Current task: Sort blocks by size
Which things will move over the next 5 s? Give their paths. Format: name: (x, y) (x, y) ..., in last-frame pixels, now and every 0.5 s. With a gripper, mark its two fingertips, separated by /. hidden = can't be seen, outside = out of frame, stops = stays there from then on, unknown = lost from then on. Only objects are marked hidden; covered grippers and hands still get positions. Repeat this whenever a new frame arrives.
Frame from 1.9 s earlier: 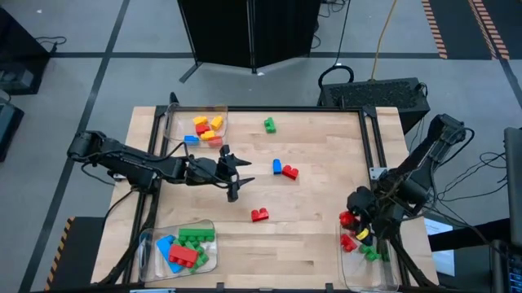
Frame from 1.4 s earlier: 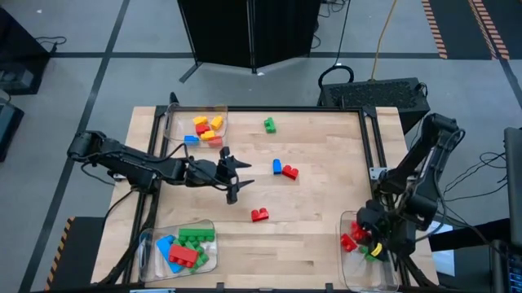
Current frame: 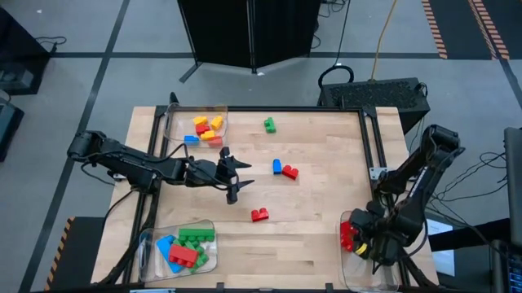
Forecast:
robot's left gripper: (251, 166)/(254, 180) (249, 168)/(251, 182) (247, 173)/(249, 187) (247, 174)/(249, 188) (246, 176)/(249, 190) (252, 182)/(254, 195) (257, 191)/(257, 204) (257, 190)/(257, 204) (257, 190)/(257, 203) (258, 195)/(257, 209) (259, 194)/(258, 208)
robot's right gripper: (350, 236)/(355, 225) (338, 243)/(339, 231) (315, 219)/(316, 206) (301, 191)/(305, 179) (288, 172)/(294, 162) (288, 171)/(293, 161) (289, 168)/(295, 159) (287, 173)/(292, 163) (285, 174)/(289, 164) (283, 178)/(288, 168) (286, 178)/(288, 173)

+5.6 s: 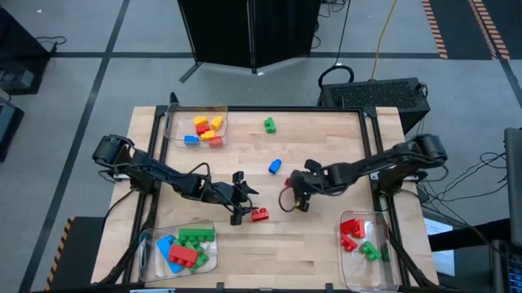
red block: (293, 183) (317, 210) (340, 237) (356, 250) (359, 251) (359, 252) (357, 262) stops
robot's left gripper: (258, 194)/(258, 208) (257, 192)/(258, 206) (257, 190)/(258, 204) (257, 192)/(258, 205) (257, 193)/(258, 206) (257, 193)/(257, 206) (255, 193)/(256, 207) (255, 196)/(255, 209) (250, 196)/(249, 209) stops
robot's right gripper: (293, 189)/(295, 184) (313, 213)/(313, 206) (341, 247)/(341, 240) (361, 263)/(362, 257) (361, 262)/(363, 255) (368, 255)/(373, 248) (350, 241)/(352, 233) (320, 215)/(323, 206) (283, 216)/(284, 202) (264, 217)/(263, 201) (261, 220)/(259, 205)

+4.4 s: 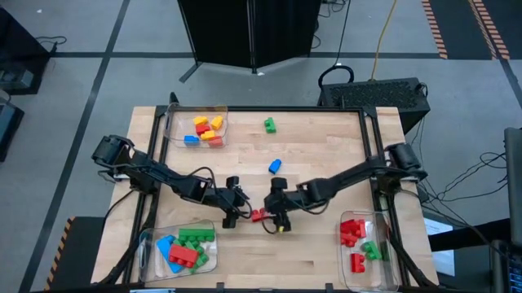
red block: (259, 215) (260, 215) (260, 216) (261, 218) (275, 222) (306, 229) hidden hidden hidden hidden hidden
robot's left gripper: (249, 200)/(248, 213) (249, 200)/(248, 213) (249, 199)/(248, 213) (249, 199)/(248, 213) (249, 199)/(248, 213) (250, 197)/(249, 211) (251, 194)/(251, 207) (251, 188)/(252, 201) (251, 187)/(252, 200) (250, 178)/(252, 191) (250, 176)/(252, 189)
robot's right gripper: (267, 217)/(266, 200) (261, 219)/(259, 204) (262, 220)/(260, 208) (262, 219)/(260, 211) (274, 225)/(272, 216) (308, 234)/(307, 224) (342, 233)/(343, 224) (357, 244)/(359, 235) (360, 242)/(364, 232) (366, 233)/(373, 224) (370, 227)/(378, 218)

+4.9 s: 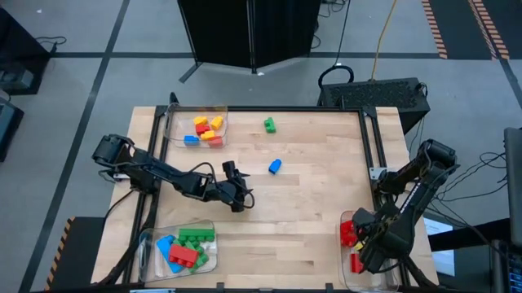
small blue block: (275, 166) (275, 166) (275, 166) (275, 166) (275, 166) (275, 166) (275, 165) (276, 164) (269, 158) (249, 139) (229, 131)
robot's left gripper: (250, 176)/(252, 189) (255, 174)/(259, 187) (255, 163)/(261, 178) (258, 157)/(268, 173) (269, 158)/(278, 174) (267, 155)/(277, 170) (272, 159)/(280, 173) (272, 162)/(275, 168) (266, 158)/(269, 164) (245, 140)/(249, 146) (218, 125)/(223, 130)
robot's right gripper: (368, 230)/(376, 221) (355, 218)/(364, 209) (324, 191)/(332, 182) (310, 170)/(320, 162) (309, 163)/(319, 155) (308, 160)/(318, 153) (308, 160)/(317, 153) (308, 160)/(317, 153) (308, 159)/(318, 152) (305, 154)/(313, 146) (285, 143)/(293, 135)

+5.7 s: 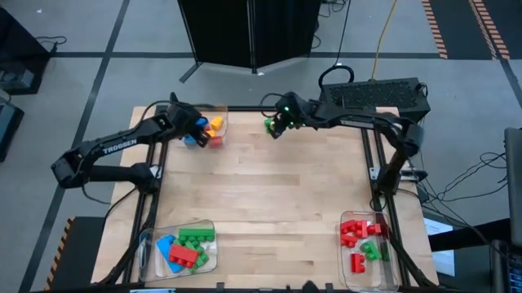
small blue block: (201, 123) (200, 133) (198, 134) (199, 134) hidden hidden hidden hidden hidden hidden hidden
green block: (269, 125) (269, 125) (269, 125) (268, 124) hidden hidden (280, 142) (292, 151) (314, 178) (330, 201) (342, 217)
robot's left gripper: (198, 124)/(204, 128) (189, 125)/(199, 133) (189, 125)/(201, 133) (192, 124)/(203, 133) (193, 124)/(204, 133) (205, 124)/(214, 135) (212, 129)/(221, 141) (216, 131)/(225, 143) (219, 128)/(228, 140) (219, 128)/(227, 140) (223, 136)/(230, 148)
robot's right gripper: (273, 122)/(280, 117) (268, 120)/(275, 116) (269, 126)/(276, 122) (270, 128)/(271, 127) (273, 131)/(273, 131) (272, 140)/(272, 140) (276, 147)/(276, 146) (291, 157)/(291, 157) (313, 186)/(313, 186) (339, 222)/(339, 222) (359, 240)/(359, 240)

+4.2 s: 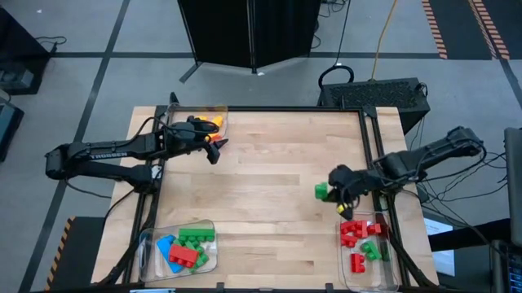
green block: (322, 191) (334, 207) (347, 223) (359, 239) (357, 244) (355, 248) stops
robot's left gripper: (219, 128)/(228, 140) (221, 132)/(229, 143) (225, 141)/(231, 154) (227, 149)/(232, 163) (223, 145)/(230, 158) (222, 151)/(227, 166) (212, 151)/(215, 168) (211, 149)/(215, 168) (212, 151)/(216, 168) (213, 164)/(214, 168) (208, 166)/(208, 166)
robot's right gripper: (323, 199)/(323, 199) (347, 230)/(347, 230) (365, 242)/(365, 242) (369, 246)/(370, 244) (369, 242)/(370, 238) (349, 219)/(350, 215) (331, 189)/(333, 185) (311, 182)/(312, 178) (293, 167)/(293, 163) (290, 160)/(290, 160) (291, 163)/(291, 163)

